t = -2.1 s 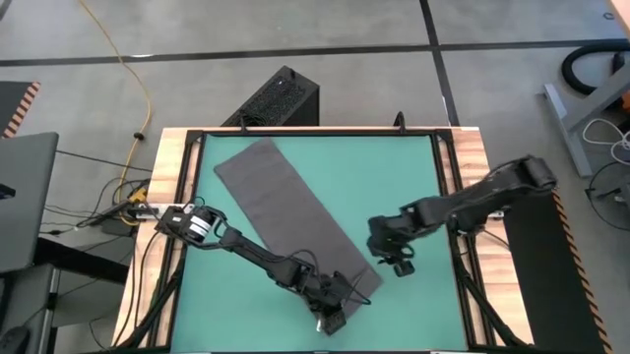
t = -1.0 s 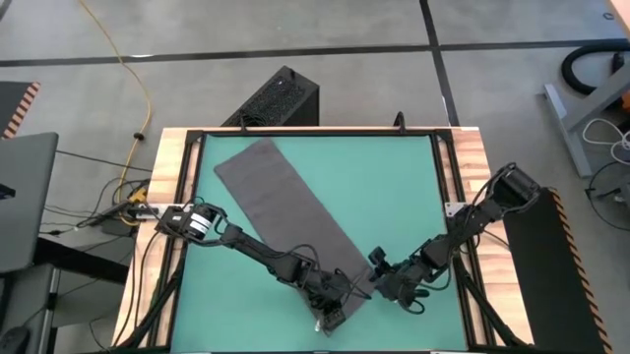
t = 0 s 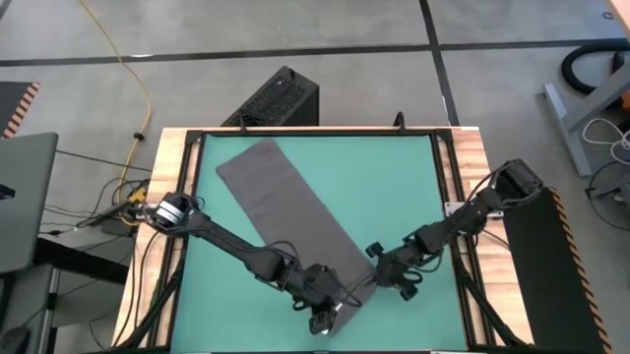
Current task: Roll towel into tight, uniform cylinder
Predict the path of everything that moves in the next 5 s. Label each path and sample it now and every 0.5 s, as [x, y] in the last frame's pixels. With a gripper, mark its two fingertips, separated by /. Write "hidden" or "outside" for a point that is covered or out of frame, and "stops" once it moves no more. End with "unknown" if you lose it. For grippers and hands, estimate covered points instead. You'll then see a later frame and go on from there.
robot's left gripper: [336, 307]/[337, 314] [343, 302]/[344, 310] [340, 304]/[341, 312] [341, 307]/[342, 316] [336, 310]/[336, 318] [342, 305]/[344, 313] [354, 315]/[356, 325] [347, 311]/[348, 317] [336, 304]/[337, 309] stops
robot's right gripper: [376, 284]/[375, 284] [375, 279]/[375, 279] [373, 271]/[372, 271] [370, 269]/[369, 268] [368, 268]/[367, 268] [368, 266]/[367, 266] [367, 266]/[367, 265] [366, 264]/[366, 263] [367, 263]/[366, 262] [372, 260]/[371, 255] [384, 270]/[378, 261]

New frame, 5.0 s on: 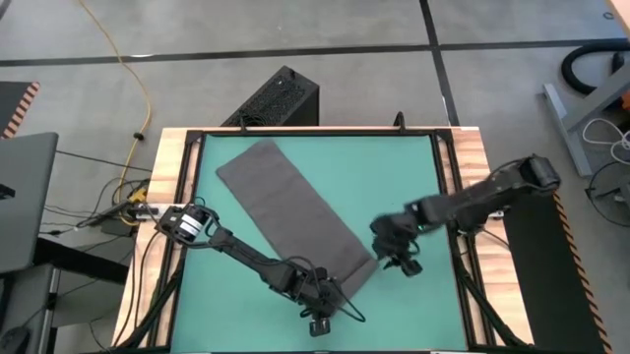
robot's left gripper: [334, 307]/[334, 312] [334, 309]/[335, 314] [334, 309]/[334, 315] [334, 311]/[334, 316] [336, 308]/[336, 314] [337, 311]/[336, 313] [340, 305]/[341, 312] [345, 302]/[350, 315] [340, 295]/[346, 309] [332, 298]/[338, 311] [329, 301]/[333, 312]

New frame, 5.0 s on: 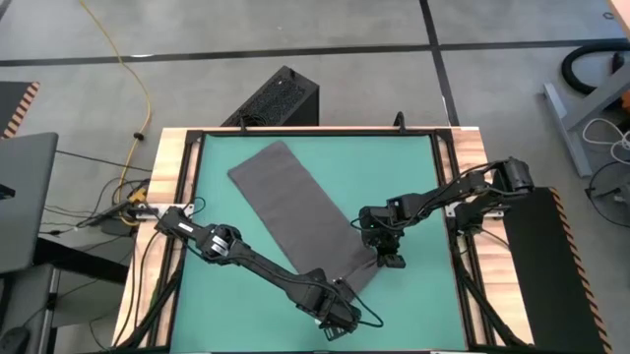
robot's left gripper: [329, 301]/[333, 312] [345, 320]/[345, 320] [353, 329]/[353, 329] [336, 315]/[336, 315] [329, 308]/[331, 313] [342, 291]/[344, 299] [353, 287]/[355, 294] [341, 287]/[342, 294] [334, 293]/[334, 300] stops
robot's right gripper: [378, 266]/[378, 265] [386, 267]/[386, 267] [391, 272]/[391, 271] [388, 267]/[388, 267] [388, 263]/[388, 263] [387, 265]/[387, 264] [390, 261]/[390, 257] [402, 250]/[401, 243] [389, 265]/[384, 255] [386, 277]/[379, 265] [380, 276]/[373, 264]

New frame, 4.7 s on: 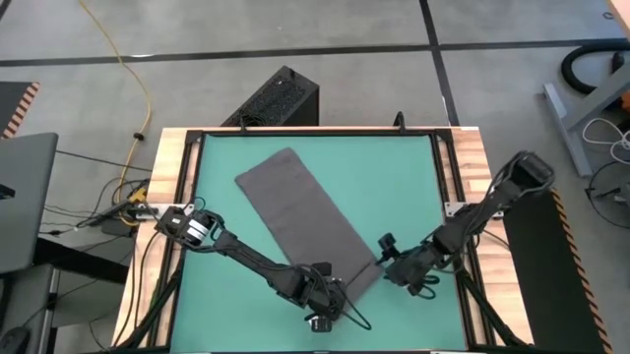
robot's left gripper: [335, 298]/[335, 302] [331, 287]/[331, 291] [329, 280]/[329, 281] [319, 281]/[319, 283] [347, 298]/[347, 305] [346, 297]/[349, 309] [338, 289]/[344, 303] [333, 301]/[334, 303] [333, 318]/[333, 319] [323, 304]/[323, 304] [321, 299]/[321, 300]
robot's right gripper: [383, 278]/[376, 264] [377, 277]/[375, 273] [381, 278]/[381, 278] [374, 264]/[374, 263] [375, 258]/[375, 258] [375, 258]/[375, 258] [374, 258]/[374, 257] [380, 265]/[380, 265] [383, 272]/[384, 269] [382, 277]/[380, 271] [376, 295]/[371, 280]

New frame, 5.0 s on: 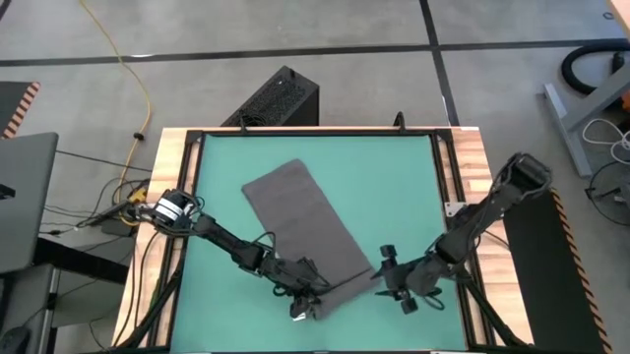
robot's left gripper: [321, 299]/[321, 300] [320, 296]/[321, 303] [316, 299]/[316, 306] [307, 284]/[307, 294] [308, 283]/[307, 294] [306, 281]/[306, 292] [312, 286]/[312, 297] [311, 292]/[312, 302] [313, 305]/[313, 306] [304, 311]/[304, 311] [302, 306]/[303, 309]
robot's right gripper: [376, 295]/[371, 280] [373, 293]/[367, 277] [369, 285]/[366, 278] [367, 286]/[367, 284] [360, 287]/[360, 285] [360, 287]/[360, 285] [359, 284]/[359, 282] [357, 283]/[357, 281] [356, 285]/[355, 283] [357, 281]/[356, 278] [353, 277]/[353, 275]

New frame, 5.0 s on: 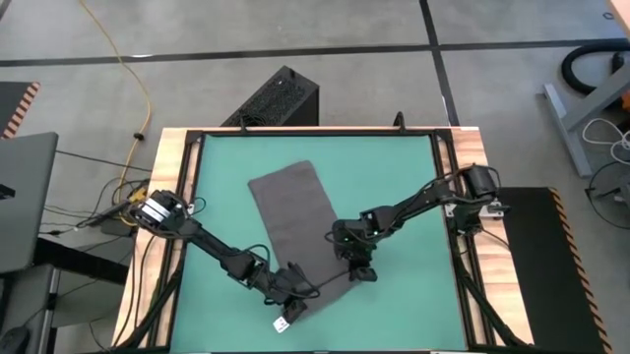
grey towel: [301, 236] [302, 234] [302, 234] [301, 231] [302, 231] [301, 231] [301, 231] [301, 230] [305, 230] [310, 230] [313, 229]
robot's left gripper: [302, 306]/[303, 309] [300, 296]/[302, 302] [311, 295]/[312, 301] [307, 290]/[309, 296] [305, 288]/[306, 295] [305, 288]/[306, 295] [305, 288]/[307, 295] [305, 288]/[306, 295] [306, 289]/[306, 296] [310, 290]/[310, 298] [312, 289]/[311, 307]
robot's right gripper: [353, 277]/[353, 275] [353, 277]/[351, 270] [352, 277]/[350, 270] [353, 274]/[352, 267] [350, 270]/[347, 260] [357, 283]/[352, 273] [356, 282]/[349, 269] [354, 277]/[347, 264] [359, 277]/[356, 269] [363, 280]/[362, 278] [359, 276]/[359, 275]

